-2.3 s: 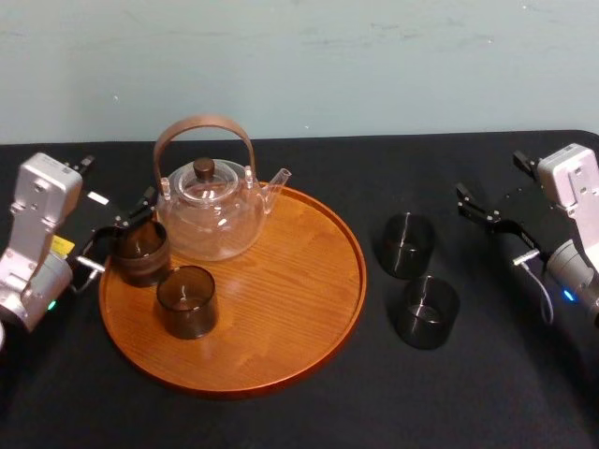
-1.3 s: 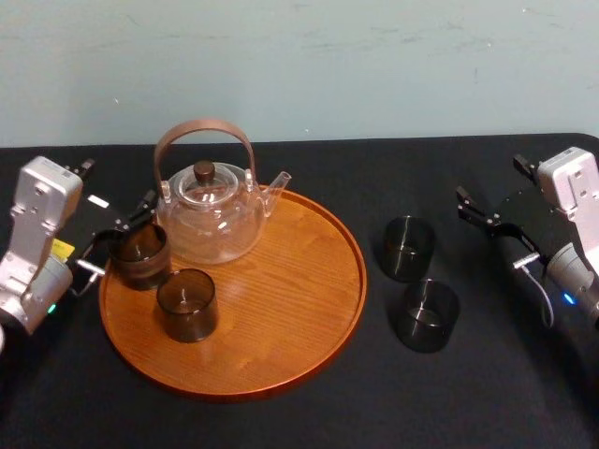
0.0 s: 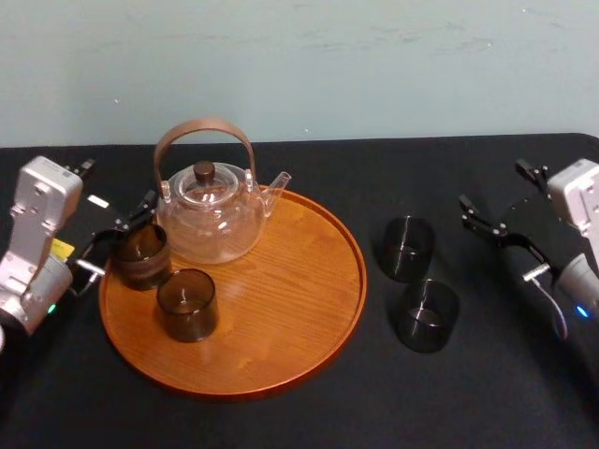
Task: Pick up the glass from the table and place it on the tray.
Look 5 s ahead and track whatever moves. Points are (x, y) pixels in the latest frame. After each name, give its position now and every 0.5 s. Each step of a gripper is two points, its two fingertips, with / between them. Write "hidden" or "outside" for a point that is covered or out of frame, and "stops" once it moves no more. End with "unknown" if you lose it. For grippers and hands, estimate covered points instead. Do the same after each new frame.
smoky glass cup: (427, 313) (427, 313) (427, 313) (427, 313) (427, 313) (427, 313) (427, 313) (427, 313) (424, 310) (421, 305) (394, 302)
robot's right gripper: (464, 190)/(518, 159) (466, 229)/(521, 193) (437, 275)/(487, 234) (426, 299)/(473, 257) (427, 317)/(472, 276) (425, 331)/(469, 292) (418, 328)/(460, 290) (400, 319)/(441, 284) (392, 318)/(432, 284) (394, 316)/(430, 284) (369, 310)/(405, 274)

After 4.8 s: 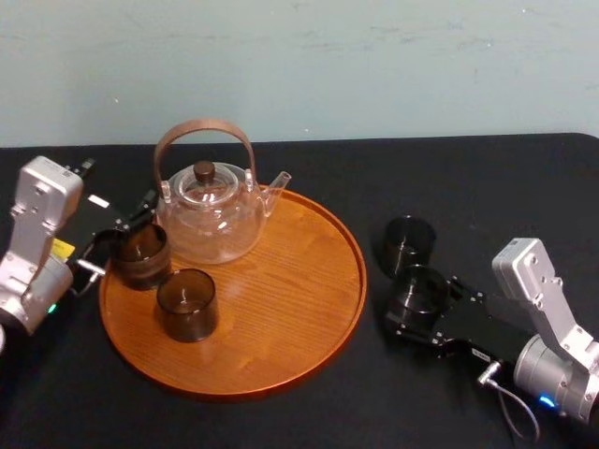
smoky glass cup: (418, 301) (357, 303) (310, 293) (295, 295) (293, 297) stops
robot's right gripper: (389, 309)/(426, 276) (329, 317)/(362, 276) (283, 306)/(315, 264) (270, 308)/(302, 267) (269, 310)/(304, 264) (273, 300)/(309, 254) (310, 269)/(351, 222) (400, 272)/(445, 238) (428, 272)/(475, 242) (419, 261)/(465, 234) (401, 257)/(444, 230)

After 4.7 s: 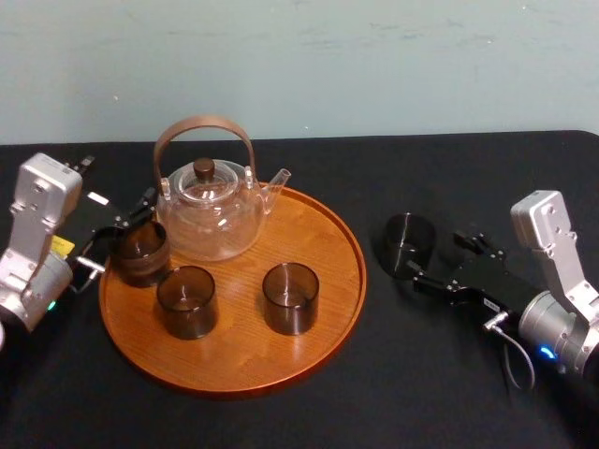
smoky glass cup: (407, 247) (407, 247) (407, 247) (407, 247) (407, 247) (407, 247) (407, 247) (407, 247) (408, 242) (382, 220) (346, 221)
robot's right gripper: (410, 260)/(454, 233) (396, 256)/(439, 229) (389, 252)/(431, 225) (386, 248)/(428, 221) (381, 244)/(422, 217) (381, 244)/(423, 218) (384, 243)/(421, 219) (383, 243)/(421, 219) (383, 238)/(421, 213) (355, 219)/(393, 190) (320, 222)/(357, 189)

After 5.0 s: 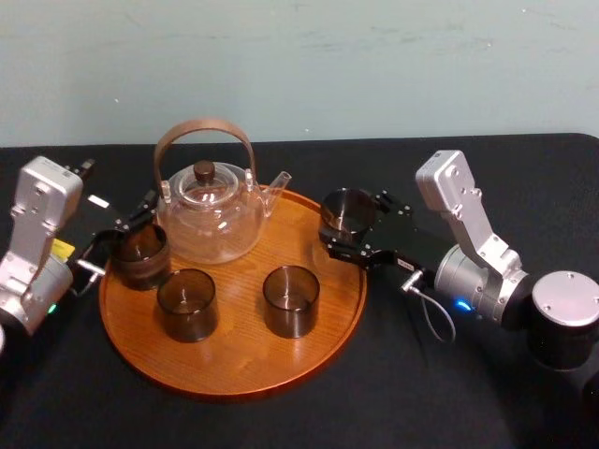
smoky glass cup: (346, 221) (333, 217) (323, 215) (322, 219) (321, 224) (319, 228) (318, 232) stops
robot's right gripper: (320, 222)/(357, 189) (305, 218)/(341, 185) (297, 219)/(331, 187) (296, 226)/(330, 194) (295, 229)/(329, 196) (294, 230)/(332, 195) (296, 227)/(333, 192) (307, 198)/(348, 160) (377, 188)/(421, 153) (429, 201)/(476, 172) (430, 202)/(477, 174)

